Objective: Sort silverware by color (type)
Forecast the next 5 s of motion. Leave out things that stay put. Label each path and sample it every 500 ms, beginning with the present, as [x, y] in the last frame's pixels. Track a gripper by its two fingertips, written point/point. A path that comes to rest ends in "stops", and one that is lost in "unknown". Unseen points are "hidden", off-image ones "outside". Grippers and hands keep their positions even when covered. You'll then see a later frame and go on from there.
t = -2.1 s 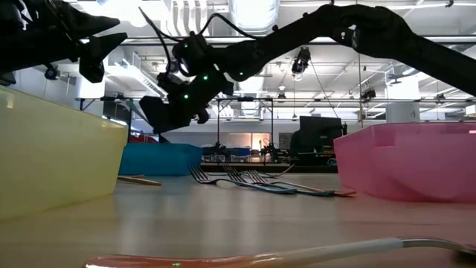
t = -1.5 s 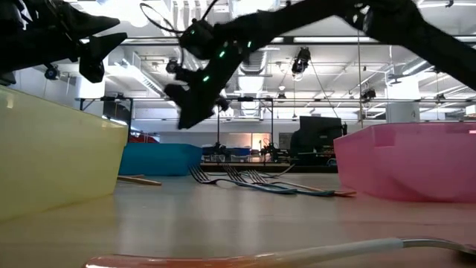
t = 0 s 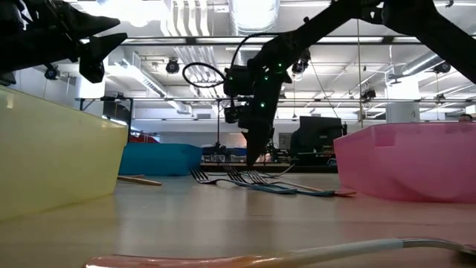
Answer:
blue-handled fork: [253, 173] [253, 173] [253, 173] [240, 154] [187, 116] [165, 115] [167, 122] [166, 120] [165, 122] hidden hidden
robot's right gripper: [246, 166]/[247, 165] [245, 175]/[246, 174] [242, 176]/[243, 176] [237, 160]/[237, 160] [177, 86]/[177, 86] [165, 113]/[165, 113] [165, 106]/[165, 106] [164, 110]/[164, 110] [164, 111]/[164, 111] [170, 103]/[176, 105] [249, 144]/[254, 145]

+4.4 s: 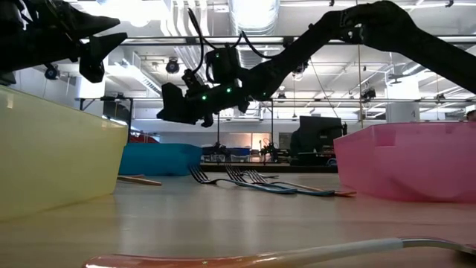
robot's right gripper: [163, 107]/[168, 109] [245, 139]/[250, 140] [247, 171]/[251, 171] [245, 170]/[249, 171] [240, 170]/[244, 170] [240, 177]/[244, 177] [236, 160]/[240, 161] [252, 174]/[255, 174] [247, 170]/[251, 170] [245, 169]/[249, 169] [248, 176]/[252, 176]

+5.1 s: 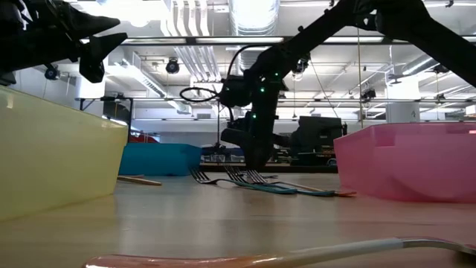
blue-handled fork: [247, 173] [245, 173] [203, 134] [170, 113] [165, 124] hidden hidden hidden hidden hidden hidden
blue-handled fork: [247, 176] [247, 176] [247, 176] [247, 176] [247, 176] [247, 176] [247, 176] [247, 176] [247, 176] [249, 175] [233, 152]
robot's right gripper: [250, 180]/[254, 179] [247, 177]/[248, 177] [208, 135]/[208, 135] [173, 113]/[173, 113] [170, 136]/[170, 136] [167, 139]/[168, 139] [163, 117]/[167, 123] [228, 152]/[232, 154] [234, 168]/[242, 169] [240, 178]/[242, 178] [231, 155]/[231, 155]

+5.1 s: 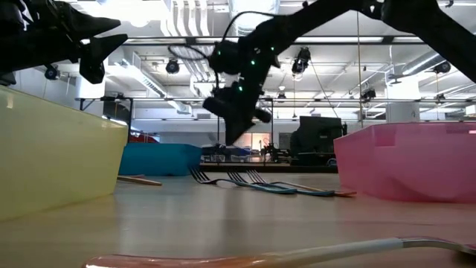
blue-handled fork: [229, 147] [169, 101] [152, 124] hidden hidden hidden hidden hidden hidden hidden hidden
robot's right gripper: [227, 143]/[227, 143] [169, 88]/[169, 88] [154, 118]/[154, 118] [159, 132]/[159, 132] [180, 118]/[185, 119] [261, 114]/[263, 115] [293, 151]/[295, 150] [280, 156]/[286, 159] [272, 175]/[279, 176] [269, 179]/[276, 181] [265, 159]/[271, 161]

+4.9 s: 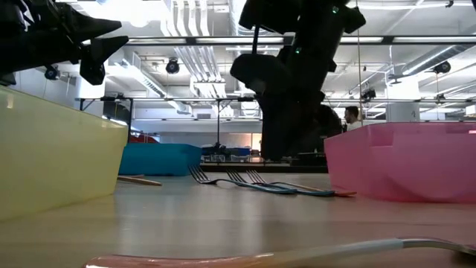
blue-handled fork: [242, 183] [242, 183] [242, 183] [242, 183] [242, 183] [231, 184] [225, 184] stops
blue-handled fork: [280, 187] [280, 187] [280, 187] [280, 187] [280, 187] [268, 187] stops
pink-handled fork: [300, 186] [300, 186] [300, 186] [300, 186] [300, 186] [298, 186] [294, 155] [356, 118] hidden hidden hidden
robot's right gripper: [258, 157]/[264, 160] [268, 159]/[275, 161] [266, 169]/[272, 170] [269, 172]/[274, 171] [273, 186]/[278, 185] [273, 199]/[274, 198] [265, 155]/[265, 155] [336, 100]/[336, 100] [421, 143]/[421, 143] [409, 145]/[409, 146] [344, 72]/[340, 82]

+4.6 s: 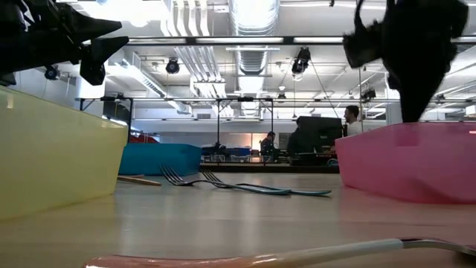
pink-and-white-handled utensil: [305, 255] [305, 255] [303, 257] [301, 259] [304, 263] [353, 259] [381, 216] [401, 163] [421, 109] hidden hidden
robot's right gripper: [400, 130]/[400, 133] [353, 83]/[344, 93] [423, 211]/[392, 210] [430, 199]/[387, 201] outside/[389, 260] [382, 246]/[380, 246] outside [418, 23]/[417, 23] [439, 115]/[439, 115] [448, 151]/[447, 153] [407, 93]/[402, 96]

